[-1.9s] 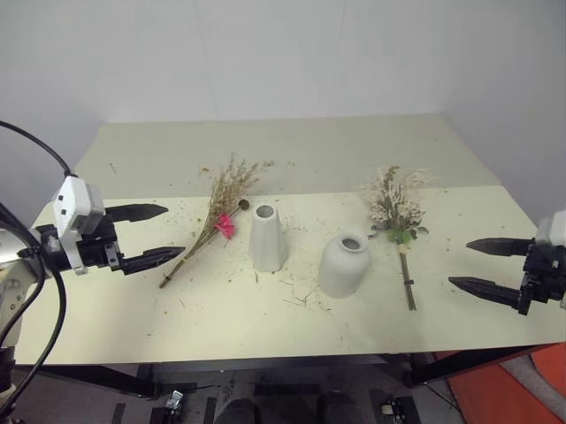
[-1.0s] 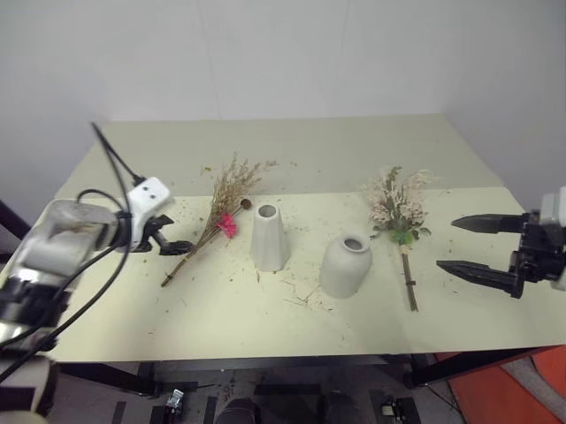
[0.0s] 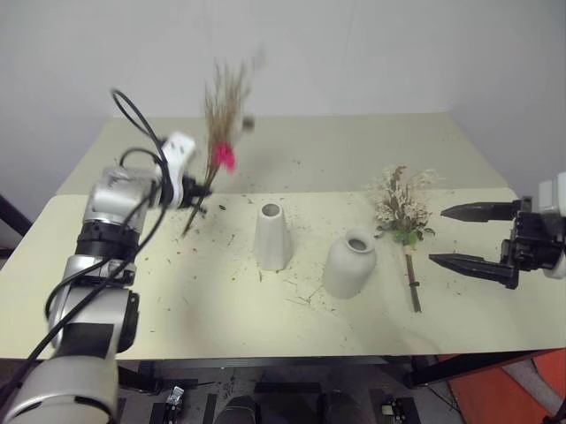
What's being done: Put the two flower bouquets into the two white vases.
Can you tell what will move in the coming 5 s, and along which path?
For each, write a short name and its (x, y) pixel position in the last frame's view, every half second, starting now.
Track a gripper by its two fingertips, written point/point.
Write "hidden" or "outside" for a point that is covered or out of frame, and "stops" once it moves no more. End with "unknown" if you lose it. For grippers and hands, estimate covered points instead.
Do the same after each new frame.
dried bouquet with magenta flower: (219, 135) (258, 53) (266, 73) (266, 102) (268, 160) (268, 160) (266, 160) (260, 158) stops
cream bouquet with pink rose: (398, 221) (398, 221) (398, 221) (398, 221) (398, 221) (398, 221) (400, 219) (410, 187) (470, 72) (413, 80) (404, 91)
left gripper: (207, 188)/(212, 193) (271, 113)/(275, 117) (281, 140)/(285, 143) (279, 168)/(282, 171) (249, 194)/(263, 217) (218, 224)/(221, 258) (227, 219)/(223, 258) (230, 218)/(227, 257) (238, 209)/(234, 246) stops
right gripper: (440, 213)/(429, 256) (435, 209)/(424, 253) (437, 215)/(425, 258) (434, 214)/(422, 257) (432, 216)/(419, 260) (426, 230)/(404, 251) (402, 236)/(392, 247) (410, 215)/(407, 222) (428, 128)/(425, 132) (370, 151)/(367, 156) (362, 163)/(358, 167)

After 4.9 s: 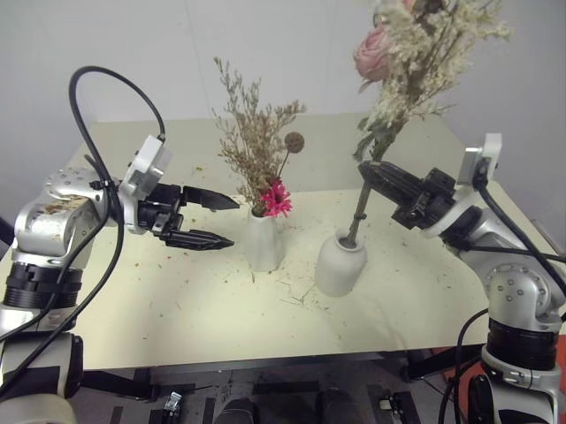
cream bouquet with pink rose: (404, 91) (405, 90) (414, 84) (421, 80) (409, 94) (398, 111) (388, 123) (380, 132) (371, 140) (366, 149) (360, 161)
left gripper: (240, 206)/(234, 243) (240, 206)/(234, 243) (240, 207)/(234, 244) (241, 208)/(234, 244) (241, 208)/(235, 244) (241, 208)/(235, 244) (241, 208)/(235, 245) (239, 210)/(234, 246) (237, 212)/(233, 247) (231, 213)/(229, 248) (217, 213)/(217, 246)
right gripper: (362, 163)/(358, 167) (362, 163)/(358, 167) (367, 154)/(363, 158) (372, 149)/(367, 153) (364, 166)/(360, 171) (357, 182)/(353, 186) (355, 191)/(350, 198) (361, 197)/(352, 210) (367, 203)/(355, 223) (372, 207)/(360, 229) (401, 218)/(389, 243)

